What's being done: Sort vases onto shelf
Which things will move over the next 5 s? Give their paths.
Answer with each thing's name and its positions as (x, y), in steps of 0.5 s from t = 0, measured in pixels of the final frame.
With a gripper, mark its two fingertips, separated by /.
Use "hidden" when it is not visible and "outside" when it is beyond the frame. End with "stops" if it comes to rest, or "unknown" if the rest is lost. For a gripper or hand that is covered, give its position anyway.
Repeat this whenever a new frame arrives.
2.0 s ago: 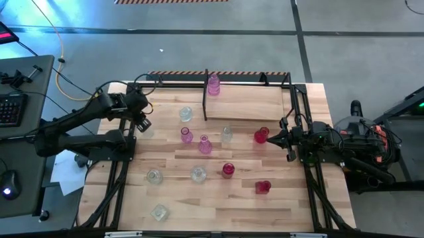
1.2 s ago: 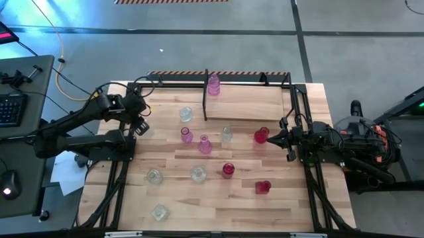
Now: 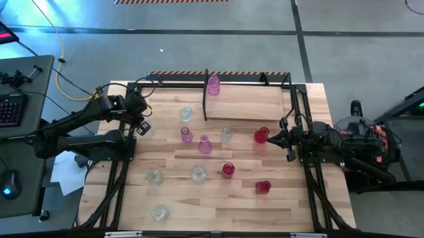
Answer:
tall clear glass vase: (147, 129) (152, 109) (173, 91) (195, 84) (210, 89) (224, 93) (225, 98) (220, 102) stops
robot's left gripper: (141, 119)/(142, 119) (148, 104)/(148, 104) (160, 85)/(160, 86) (192, 74)/(193, 75) (224, 77)/(225, 78) (230, 86)/(230, 87) (221, 95)/(221, 96) stops

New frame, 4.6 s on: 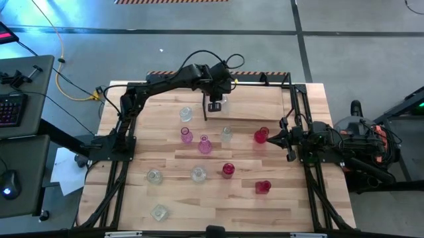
tall clear glass vase: (223, 104) (221, 104) (219, 104) (218, 104) (218, 103) (216, 102) stops
robot's left gripper: (221, 94)/(221, 96) (220, 95)/(220, 97) (217, 94)/(217, 97) (217, 93)/(217, 95) (216, 94)/(217, 97) (215, 94)/(215, 96) (218, 90)/(218, 92) (214, 89)/(214, 92) (214, 92)/(214, 94) (216, 90)/(216, 92) (217, 89)/(218, 94)

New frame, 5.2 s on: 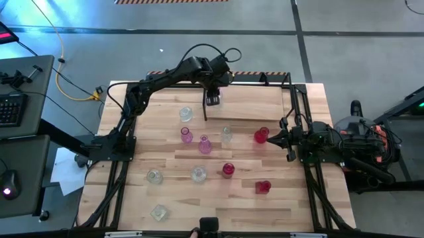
robot's left gripper: (216, 88)/(217, 93) (215, 89)/(215, 93) (218, 89)/(218, 92) (212, 86)/(213, 89) (213, 90)/(213, 90) (213, 90)/(213, 90) (214, 91)/(214, 91) (212, 91)/(212, 91) (213, 89)/(213, 89) (208, 74)/(208, 74) (196, 78)/(196, 78)

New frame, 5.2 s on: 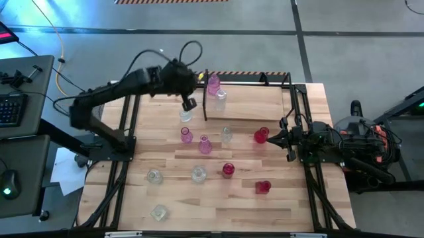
robot's left gripper: (196, 87)/(196, 87) (190, 106)/(190, 106) (191, 112)/(191, 112) (194, 107)/(194, 107) (195, 107)/(195, 107) (195, 106)/(195, 106) (195, 107)/(195, 107) stops
robot's right gripper: (267, 140)/(267, 140) (267, 140)/(267, 140) (267, 140)/(267, 140) (275, 118)/(275, 118) (270, 120)/(270, 119) (238, 108)/(238, 108) (219, 98)/(219, 98) (219, 92)/(220, 86) (222, 92)/(224, 85) (216, 114)/(215, 107) (209, 108)/(209, 108)

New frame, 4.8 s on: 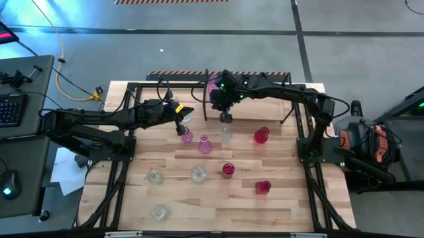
tall clear glass vase: (221, 100) (221, 100) (221, 100) (222, 97) (224, 94) (225, 91) (227, 88) (227, 86) stops
robot's right gripper: (212, 109)/(212, 108) (211, 107)/(211, 107) (213, 103)/(213, 103) (216, 98)/(216, 98) (220, 97)/(220, 97) (222, 93)/(222, 93) (224, 91)/(224, 91) (225, 89)/(225, 89) (225, 86)/(225, 86) (224, 85)/(224, 85) (220, 109)/(220, 109)

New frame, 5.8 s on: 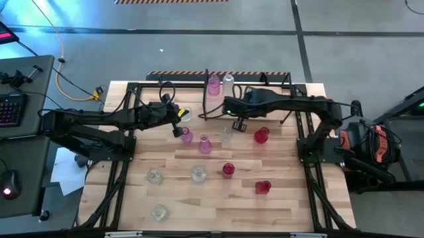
robot's left gripper: (189, 112)/(189, 112) (181, 103)/(181, 103) (179, 98)/(179, 98) (179, 95)/(179, 95) (182, 95)/(184, 99) (181, 100)/(184, 105) (183, 105)/(185, 110) (184, 107)/(186, 111) (183, 107)/(186, 112) (185, 110)/(187, 114) (187, 111)/(187, 112)
robot's right gripper: (240, 109)/(240, 109) (250, 110)/(250, 110) (245, 112)/(245, 112) (242, 111)/(242, 111) (245, 114)/(245, 114) stops

